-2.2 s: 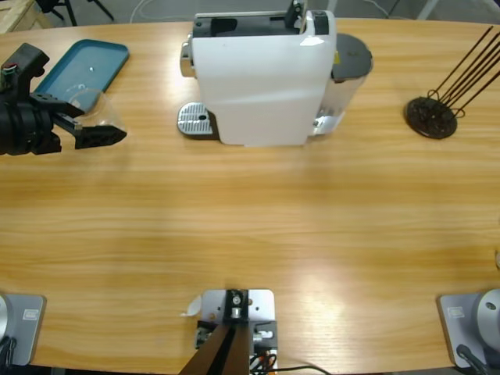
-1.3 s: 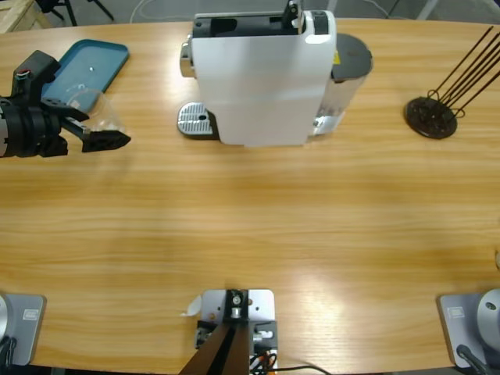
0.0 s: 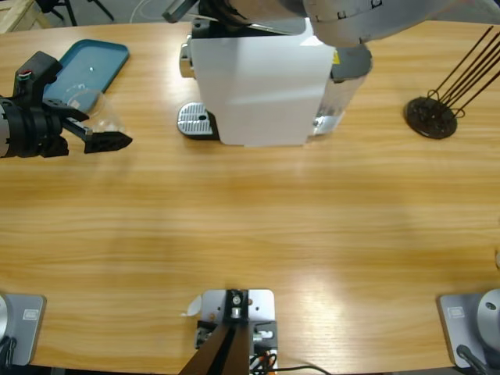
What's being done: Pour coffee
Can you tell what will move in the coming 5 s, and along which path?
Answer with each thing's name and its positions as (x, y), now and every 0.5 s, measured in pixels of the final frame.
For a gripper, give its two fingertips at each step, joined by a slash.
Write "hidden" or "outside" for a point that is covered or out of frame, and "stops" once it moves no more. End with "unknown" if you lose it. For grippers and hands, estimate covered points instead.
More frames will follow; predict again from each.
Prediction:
clear glass cup: (95, 116) (95, 116) (95, 116) (95, 116) (95, 116) (95, 116) (95, 116) (108, 119) (139, 114) (145, 92) (156, 95)
left gripper: (133, 140)/(90, 118) (133, 140)/(90, 118) (134, 139)/(91, 117) (93, 108)/(45, 95) (79, 108)/(30, 101) (100, 116)/(55, 110) (117, 116)/(77, 110) (131, 119)/(100, 112) (160, 114)/(131, 103) (165, 92)/(137, 81) (177, 98)/(150, 83)
right gripper: (209, 11)/(212, 5) (207, 20)/(210, 13) (205, 24)/(208, 18) outside (407, 140)/(442, 63) (392, 148)/(425, 74) (383, 160)/(417, 89) (383, 160)/(416, 89) (393, 170)/(426, 97) (408, 178)/(440, 103) (413, 183)/(444, 107)

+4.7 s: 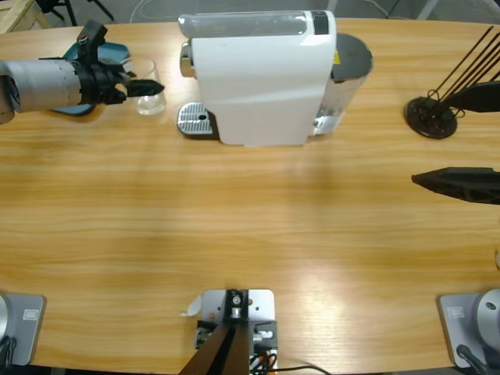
clear glass cup: (144, 86) (164, 101) (175, 104) (181, 103) (187, 102) stops
left gripper: (165, 87)/(137, 75) (186, 106)/(160, 88) (197, 112)/(170, 91) (202, 112)/(175, 88) (208, 112)/(180, 86) (167, 124)/(134, 96) (143, 125)/(105, 96) (122, 123)/(81, 94) (101, 121)/(56, 93) (97, 120)/(52, 92) (97, 119)/(52, 92)
right gripper: (412, 178)/(443, 102) (414, 186)/(445, 110) (420, 193)/(450, 117) (428, 200)/(457, 124) (436, 206)/(463, 131) (437, 212)/(463, 138) (406, 158)/(425, 103) (368, 89)/(379, 57) (330, 19)/(333, 12) outside outside

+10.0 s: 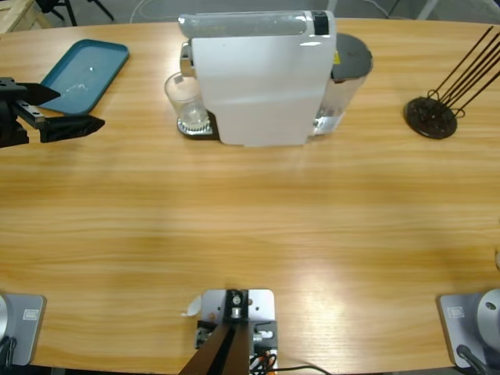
left gripper: (105, 122)/(61, 95) (90, 124)/(48, 94) (82, 130)/(42, 97) (101, 148)/(67, 111) (114, 152)/(80, 116) (117, 152)/(83, 118) (122, 154)/(87, 119) (125, 154)/(91, 120) (134, 153)/(100, 122) (152, 140)/(119, 112) (173, 113)/(146, 87)
right gripper: outside outside (431, 203)/(465, 132) (419, 204)/(453, 138) (405, 202)/(439, 141) (399, 199)/(433, 141) (396, 198)/(430, 142) (395, 198)/(430, 142) (394, 199)/(428, 144) (391, 200)/(424, 146) (387, 199)/(420, 146)

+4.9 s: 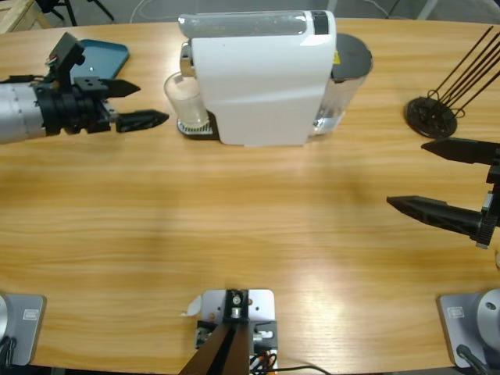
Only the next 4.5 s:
clear glass cup: (187, 102) (187, 102) (187, 102) (187, 102) (162, 102) (80, 75) (43, 66) (56, 76) stops
left gripper: (169, 116)/(141, 89) (191, 100)/(166, 77) (197, 101)/(173, 82) (202, 101)/(181, 87) (177, 99)/(155, 88) (94, 67)/(69, 61) (57, 55)/(30, 53) (67, 66)/(41, 62) (57, 61)/(18, 56) (94, 103)/(56, 80)

